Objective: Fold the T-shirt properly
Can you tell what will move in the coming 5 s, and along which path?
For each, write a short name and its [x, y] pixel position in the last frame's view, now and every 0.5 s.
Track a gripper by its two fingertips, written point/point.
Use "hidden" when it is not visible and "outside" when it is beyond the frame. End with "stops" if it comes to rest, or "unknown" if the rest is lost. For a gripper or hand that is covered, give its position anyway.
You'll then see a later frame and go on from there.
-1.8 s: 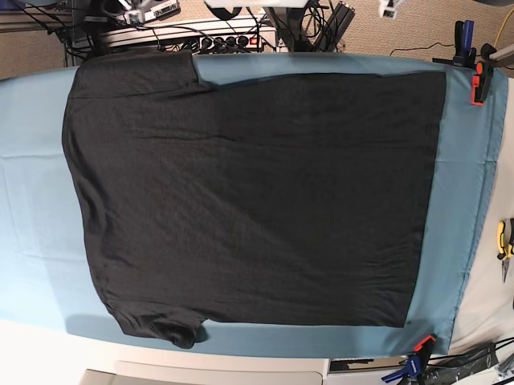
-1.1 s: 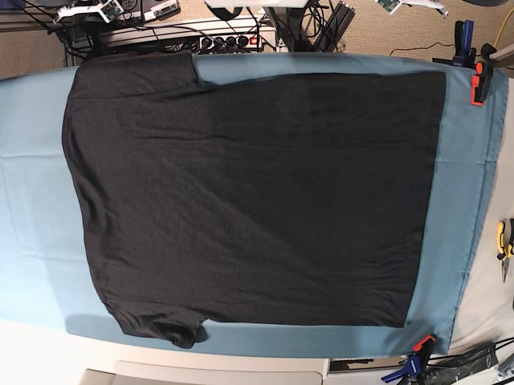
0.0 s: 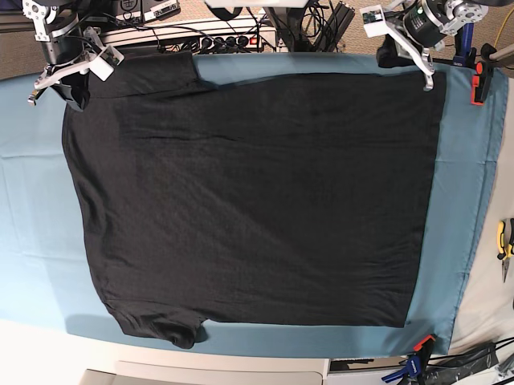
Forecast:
robot's left gripper: [380, 68]/[379, 65] [379, 73]/[374, 53] [404, 98]/[396, 78] [398, 96]/[391, 76] [396, 95]/[388, 74] [394, 94]/[386, 73] [394, 94]/[386, 73] [394, 94]/[386, 73] [393, 97]/[384, 77] stops
robot's right gripper: [69, 103]/[69, 103] [75, 91]/[60, 106] [49, 79]/[31, 91] [32, 56]/[16, 65] [42, 77]/[26, 87] [20, 109]/[11, 125] [62, 85]/[60, 103] [59, 76]/[58, 93] [62, 77]/[62, 92] [65, 81]/[65, 82] [77, 89]/[77, 89]

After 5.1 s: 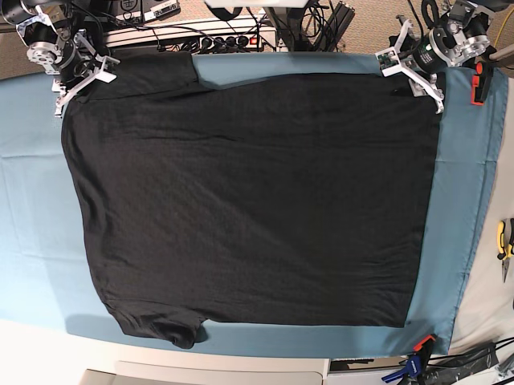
robot's left gripper: [392, 98]/[384, 77] [388, 83]/[387, 80] [389, 90]/[389, 89] [388, 94]/[387, 93] [391, 97]/[391, 96] [391, 97]/[391, 96] [391, 97]/[391, 96] [390, 102]/[390, 101] stops
robot's right gripper: [77, 90]/[77, 91] [79, 89]/[78, 90] [79, 89]/[78, 90] [78, 101]/[78, 101] [68, 88]/[61, 106] [60, 76]/[53, 95] [57, 76]/[49, 95] [64, 71]/[58, 90] [71, 75]/[66, 93] [91, 70]/[88, 88] [97, 74]/[97, 76]

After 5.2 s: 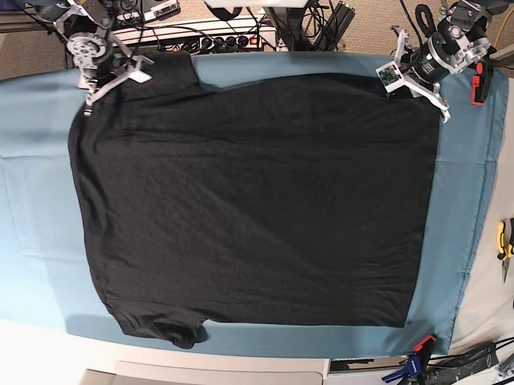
black T-shirt: [250, 199] [250, 200] [248, 209] [247, 221] [247, 226] stops
robot's left gripper: [390, 102]/[390, 101] [396, 112]/[396, 111] [409, 152]/[408, 151] [405, 163]/[404, 162] [415, 180]/[414, 179] [405, 168]/[404, 166] [410, 137]/[401, 118] [405, 128]/[398, 110] [390, 127]/[386, 112] [399, 134]/[394, 120] [397, 126]/[396, 123]
robot's right gripper: [104, 83]/[104, 84] [84, 115]/[84, 116] [82, 140]/[81, 141] [88, 159]/[87, 160] [88, 191]/[87, 192] [86, 178]/[85, 179] [88, 179]/[87, 179] stops

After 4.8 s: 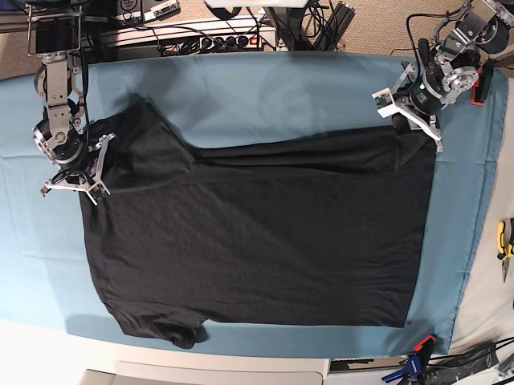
robot's left gripper: [398, 129]/[396, 122] [397, 125]/[397, 123] [404, 129]/[403, 127] [404, 128]/[403, 126] [405, 136]/[404, 134] [404, 138]/[403, 136] [405, 138]/[404, 136] [407, 140]/[405, 135] [410, 141]/[408, 135] [413, 156]/[412, 154] [415, 174]/[414, 172]
robot's right gripper: [91, 179]/[90, 180] [91, 179]/[90, 180] [90, 178]/[89, 179] [90, 178]/[89, 179] [90, 178]/[89, 179] [90, 178]/[89, 179] [90, 178]/[89, 179] [90, 178]/[89, 179] [90, 178]/[89, 179] [90, 177]/[89, 178] [75, 183]/[74, 184]

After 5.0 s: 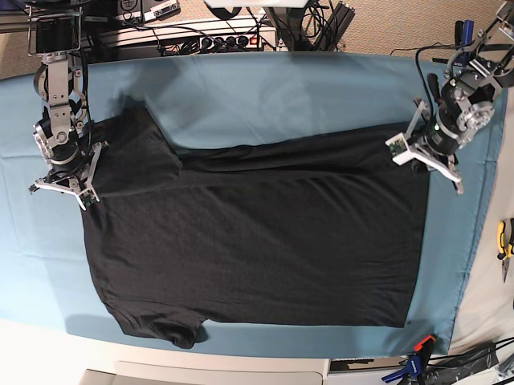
robot's left gripper: [415, 174]/[414, 172] [421, 204]/[420, 202] [426, 202]/[425, 200] [427, 202]/[426, 200] [422, 220]/[421, 218] [415, 209]/[414, 207] [425, 221]/[413, 200] [424, 216]/[411, 196] [390, 166]/[377, 144] [375, 144]/[361, 122] [375, 144]/[361, 123]
robot's right gripper: [75, 183]/[74, 184] [75, 182]/[74, 183] [68, 184]/[66, 184] [68, 184]/[66, 185] [68, 184]/[66, 185] [68, 184]/[66, 185] [70, 182]/[63, 185] [59, 183]/[48, 188] [82, 153]/[71, 160] [109, 103]/[93, 122] [109, 95]/[93, 113]

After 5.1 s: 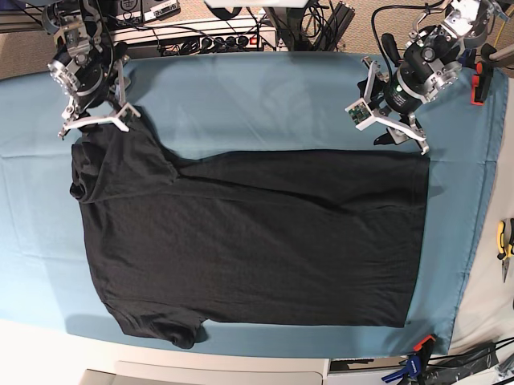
robot's right gripper: [111, 103]/[94, 121] [120, 112]/[105, 131] [118, 115]/[110, 124] [109, 137]/[106, 139] [101, 171]/[98, 174] [116, 190]/[113, 192] [122, 187]/[108, 197] [134, 199]/[120, 207] [131, 189]/[130, 190] [135, 208]/[134, 208] [152, 241]/[151, 242]

